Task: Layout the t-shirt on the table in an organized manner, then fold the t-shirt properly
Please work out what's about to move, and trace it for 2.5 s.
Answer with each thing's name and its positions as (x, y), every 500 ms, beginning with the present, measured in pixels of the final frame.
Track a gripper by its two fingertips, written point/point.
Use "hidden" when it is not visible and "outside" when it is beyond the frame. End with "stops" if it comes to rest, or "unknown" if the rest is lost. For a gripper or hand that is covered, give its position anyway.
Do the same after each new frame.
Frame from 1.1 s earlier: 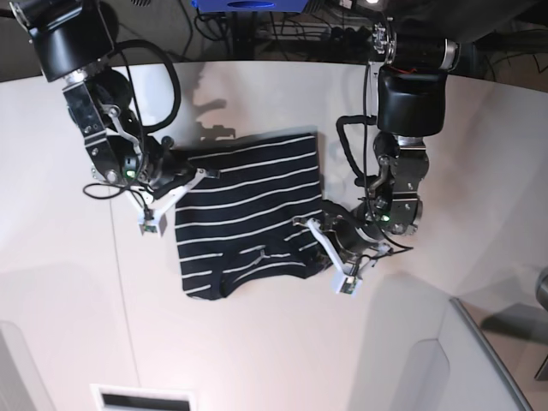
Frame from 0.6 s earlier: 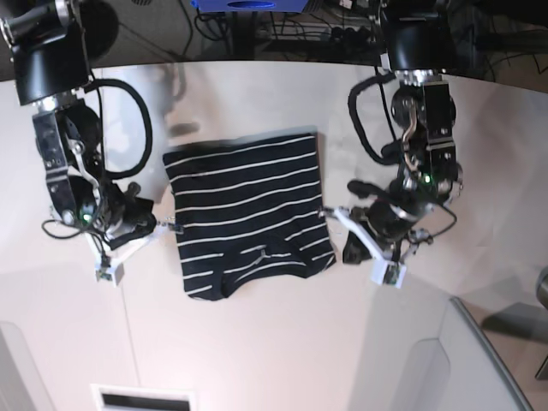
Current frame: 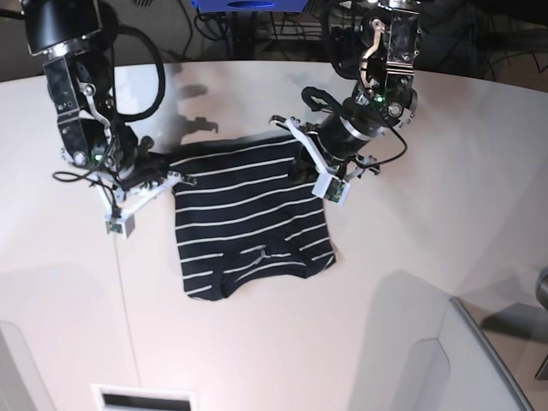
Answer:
robot's left gripper: (294, 177)/(294, 177) (315, 160)/(314, 160) (360, 183)/(360, 183) (387, 74)/(387, 74) outside outside
robot's right gripper: (162, 195)/(162, 194) (194, 168)/(194, 168) (153, 190)/(153, 190) (87, 114)/(86, 114) outside outside

